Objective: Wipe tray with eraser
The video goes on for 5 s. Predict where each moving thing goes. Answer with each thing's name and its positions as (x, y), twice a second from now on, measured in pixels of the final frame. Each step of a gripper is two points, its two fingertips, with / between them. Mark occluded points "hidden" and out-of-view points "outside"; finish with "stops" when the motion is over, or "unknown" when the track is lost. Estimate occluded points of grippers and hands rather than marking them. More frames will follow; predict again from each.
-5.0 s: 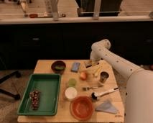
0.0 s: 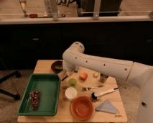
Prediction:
wooden eraser: (66, 73) (64, 76) (62, 79) (59, 82) (57, 84) (55, 87) (53, 90) (51, 92) (49, 95) (47, 98) (46, 97)
robot's right gripper: (66, 72)/(65, 71) (62, 75)/(62, 74) (58, 79)/(58, 78) (54, 82)/(54, 81) (50, 86)/(49, 85) (47, 90)/(47, 89) (47, 93)/(47, 92) (47, 95)/(47, 94) (47, 96)/(46, 96) (47, 97)/(46, 96) (46, 96)/(45, 96)

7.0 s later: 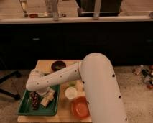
wooden eraser: (48, 99) (50, 95) (47, 92) (49, 94) (51, 95) (51, 95) (47, 92) (46, 94) (47, 99) (51, 97) (50, 94)
robot's right gripper: (48, 97)/(47, 97) (50, 94)/(49, 94) (47, 92)/(46, 92) (44, 97)/(43, 97) (51, 98)/(50, 98) (52, 95)/(52, 94) (48, 92)/(47, 92) (46, 95)/(45, 94) (47, 99)/(46, 99) (52, 97)/(51, 97) (51, 93)/(50, 92)

